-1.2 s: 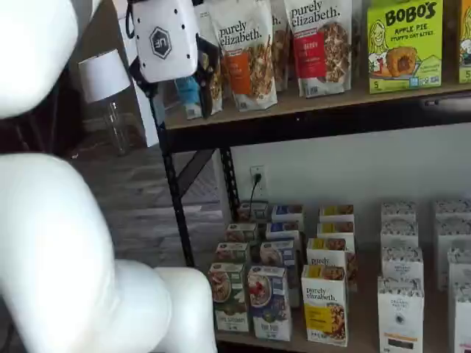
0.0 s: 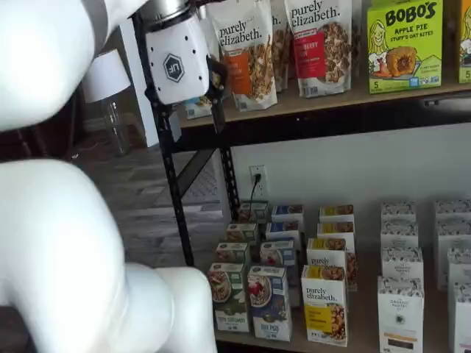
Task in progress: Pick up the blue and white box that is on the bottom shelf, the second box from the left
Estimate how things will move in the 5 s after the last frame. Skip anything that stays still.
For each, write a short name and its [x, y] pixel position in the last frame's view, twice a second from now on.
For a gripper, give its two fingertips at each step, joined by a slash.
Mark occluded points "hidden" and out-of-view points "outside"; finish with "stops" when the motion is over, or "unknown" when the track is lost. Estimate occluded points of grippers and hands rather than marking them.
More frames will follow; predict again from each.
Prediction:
gripper: [177, 133]/[217, 125] [186, 144]/[226, 136] [196, 165]/[235, 158] [203, 185]/[241, 181] [208, 205]/[244, 203] [213, 222]/[248, 221] [215, 235]/[248, 235] [215, 244]/[247, 245] [215, 249]/[246, 250] [218, 254]/[247, 255] [227, 260]/[256, 261]

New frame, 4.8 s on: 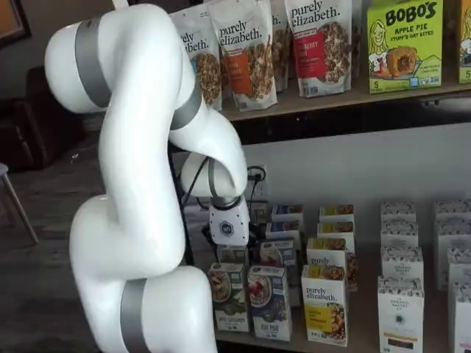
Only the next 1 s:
gripper: [222, 257]/[251, 259] [231, 264]/[260, 265] [237, 267]/[265, 268]

